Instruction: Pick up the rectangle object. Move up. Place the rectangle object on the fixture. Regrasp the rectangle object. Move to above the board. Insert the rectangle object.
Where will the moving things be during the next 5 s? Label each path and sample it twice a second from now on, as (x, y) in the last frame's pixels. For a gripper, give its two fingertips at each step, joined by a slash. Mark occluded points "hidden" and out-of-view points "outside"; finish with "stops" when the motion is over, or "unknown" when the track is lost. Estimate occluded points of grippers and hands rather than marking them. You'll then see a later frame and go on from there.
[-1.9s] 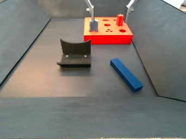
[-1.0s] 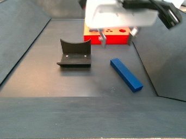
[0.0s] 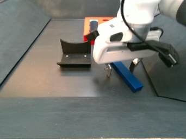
blue rectangular block: (126, 75) (125, 75) (124, 75) (126, 73) (128, 65) (132, 53) (138, 36) (125, 27) (108, 21) (96, 20) (84, 16)
gripper: (110, 74)/(130, 70) (116, 74)/(125, 72) (117, 75)/(126, 73) (118, 72)/(127, 71) (119, 64)/(129, 62) (121, 53)/(131, 52) (125, 37)/(136, 36) (117, 24)/(128, 24) (101, 20)/(111, 21) (90, 19)/(100, 19) (78, 13)/(89, 14)

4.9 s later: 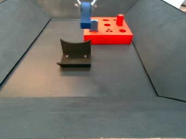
blue rectangular block: (86, 15) (75, 17) (75, 18) (75, 24) (75, 34) (75, 44) stops
gripper: (81, 15)/(91, 15) (70, 14)/(81, 14) (69, 12)/(80, 13) (70, 22)/(80, 23) (70, 40)/(80, 40) (70, 41)/(80, 41) (63, 37)/(84, 38) (60, 21)/(83, 21) (57, 1)/(82, 1) outside outside

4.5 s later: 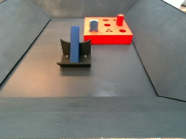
blue rectangular block: (75, 44) (75, 44) (75, 44) (75, 44) (75, 44) (75, 44) (75, 44) (75, 44) (75, 44) (73, 39) (68, 26)
gripper: outside outside outside outside outside outside (61, 2)/(86, 0) (64, 20)/(86, 19) (66, 34)/(86, 32) (69, 33)/(79, 32) (63, 19)/(74, 19)

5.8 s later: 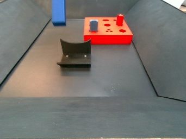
blue rectangular block: (59, 4) hidden hidden hidden hidden hidden hidden (105, 1) (101, 1) (99, 2) (96, 2)

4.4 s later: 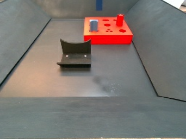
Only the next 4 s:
blue rectangular block: (99, 2) (97, 2) (94, 3) (92, 3) (90, 6) (91, 7) (94, 8) (93, 11) (93, 12)
gripper: outside outside outside outside outside outside outside (89, 3)/(96, 3) (89, 6)/(96, 6)

